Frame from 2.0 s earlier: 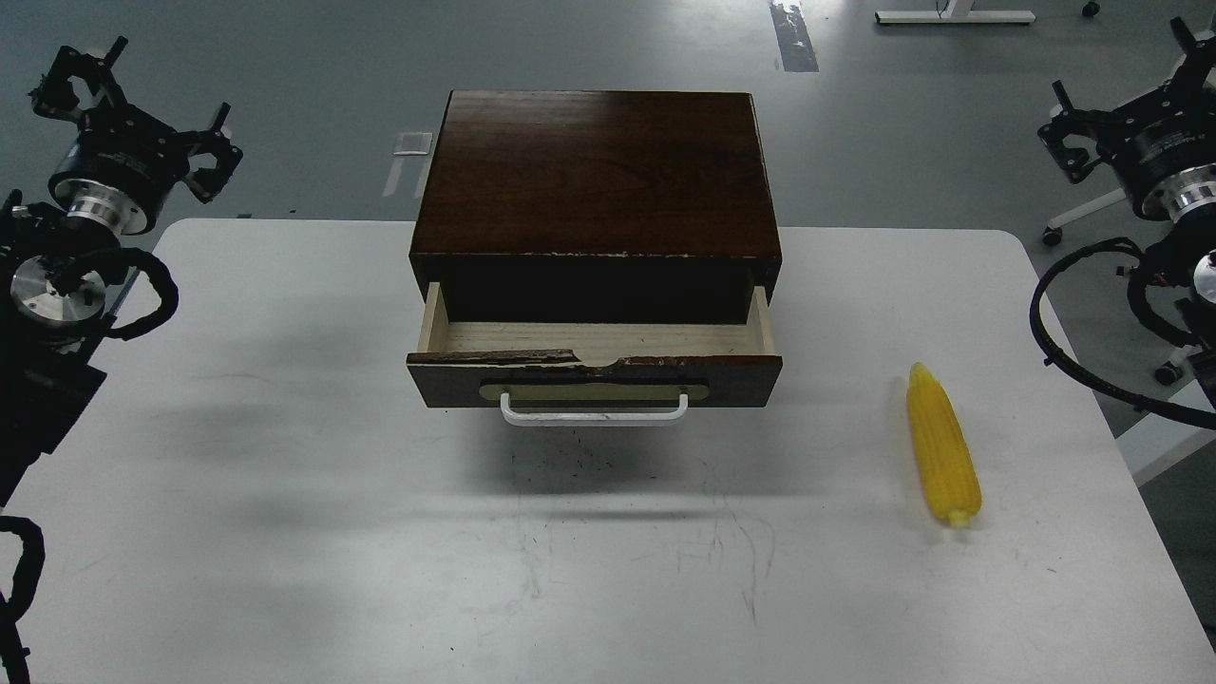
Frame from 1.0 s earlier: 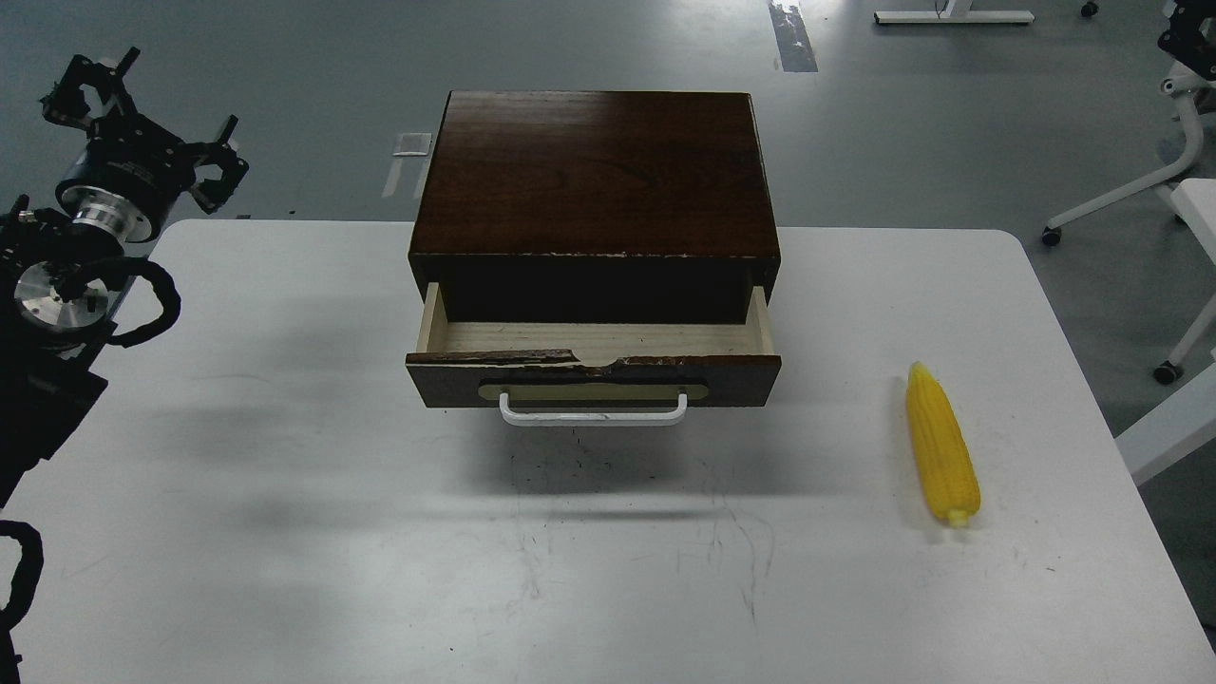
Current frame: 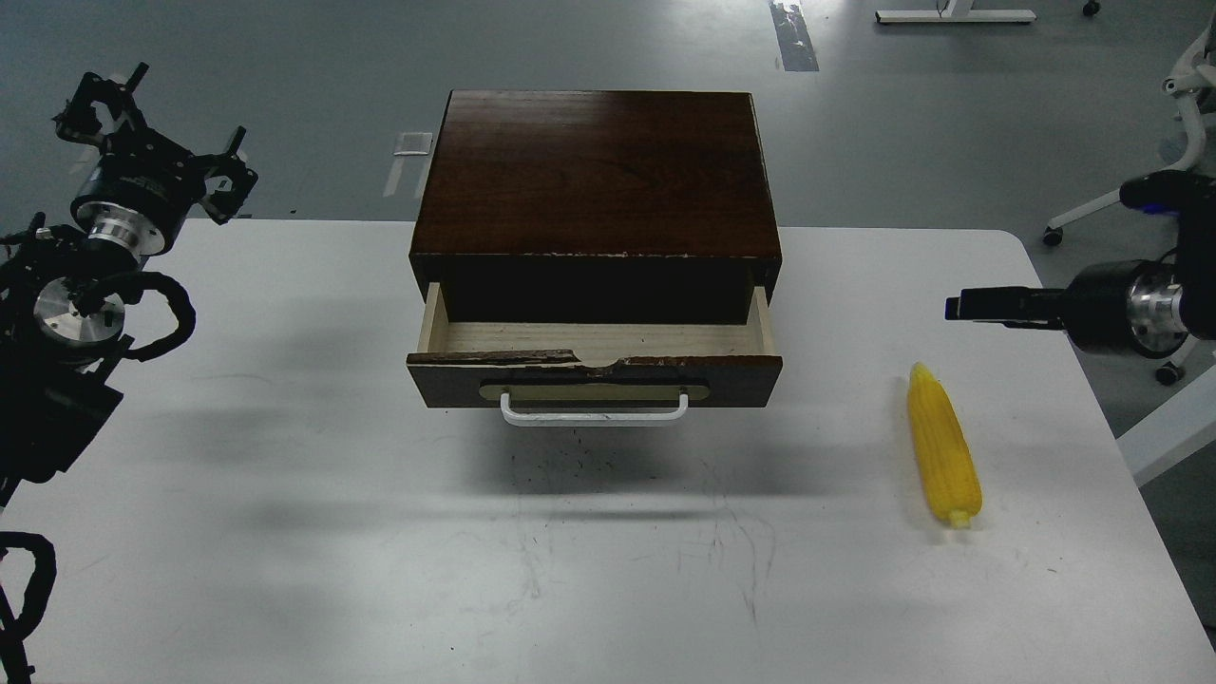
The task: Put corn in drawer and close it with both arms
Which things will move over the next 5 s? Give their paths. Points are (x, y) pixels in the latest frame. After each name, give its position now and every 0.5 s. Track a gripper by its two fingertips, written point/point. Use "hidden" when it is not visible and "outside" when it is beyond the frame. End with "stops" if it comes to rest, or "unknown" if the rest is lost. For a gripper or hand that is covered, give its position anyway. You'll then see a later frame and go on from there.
yellow corn cob: (942, 447) (942, 447) (941, 447) (1001, 327) (1027, 174) (805, 156) (638, 239) (623, 297) (619, 326) (605, 280) (599, 277)
robot's left gripper: (140, 66)/(232, 122) (139, 78)/(230, 134) (143, 99)/(232, 153) (139, 97)/(228, 151) (115, 93)/(206, 149) (99, 93)/(191, 150) (78, 91)/(171, 150) (71, 88)/(166, 147) (74, 77)/(169, 138) outside/(116, 54) outside
robot's right gripper: (957, 300)/(1029, 313) (927, 399)/(987, 407) (915, 429)/(944, 433) (958, 368)/(964, 369) (1040, 117)/(1046, 117) (812, 89)/(817, 84) (640, 252)/(641, 245) (624, 327)/(625, 288) (619, 337)/(624, 266) (605, 148)/(666, 75) outside

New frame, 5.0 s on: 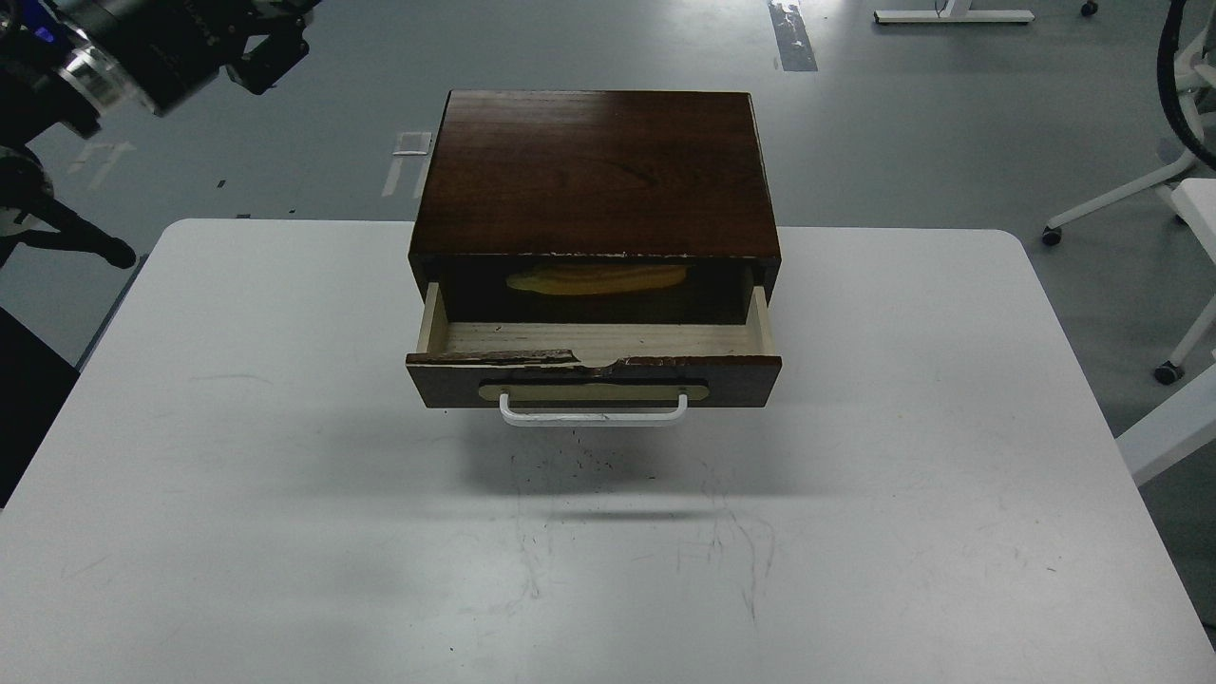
wooden drawer with white handle: (595, 346) (595, 346) (595, 346) (595, 346) (595, 346) (594, 342) (593, 328) (593, 314) (595, 297) stops
robot's left gripper: outside (597, 119)/(573, 125) (636, 356)/(636, 356) (630, 426)/(630, 426) (601, 441)/(601, 441) (582, 441)/(582, 441) (567, 395)/(567, 395) (553, 377)/(553, 377) (541, 344)/(541, 344) (549, 341)/(549, 341) (570, 328)/(570, 328)
robot's right gripper: outside outside outside outside/(1158, 30) outside/(1137, 135) outside/(1131, 130) outside/(1161, 134) outside/(1184, 133) stops

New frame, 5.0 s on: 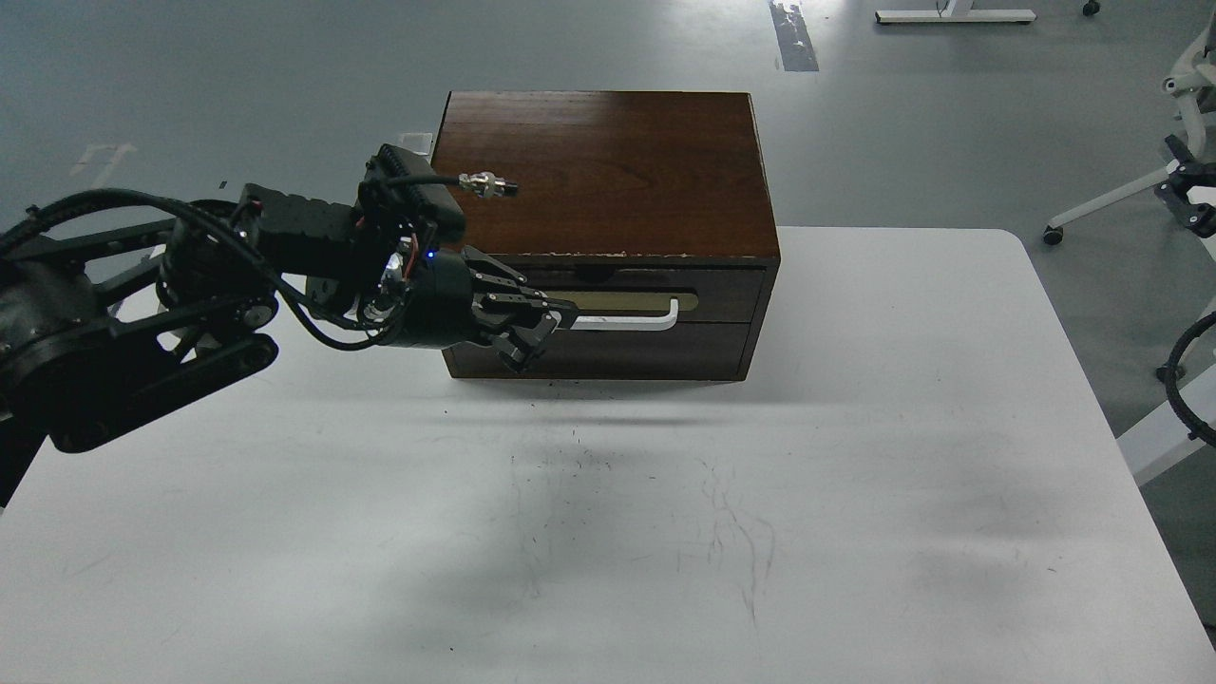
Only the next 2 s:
robot's left gripper: (571, 326)/(571, 326) outside outside (62, 26)/(158, 92) (110, 66)/(198, 128)
robot's right gripper: outside/(1191, 139) outside outside outside/(1134, 125) (1108, 113)/(1015, 161)

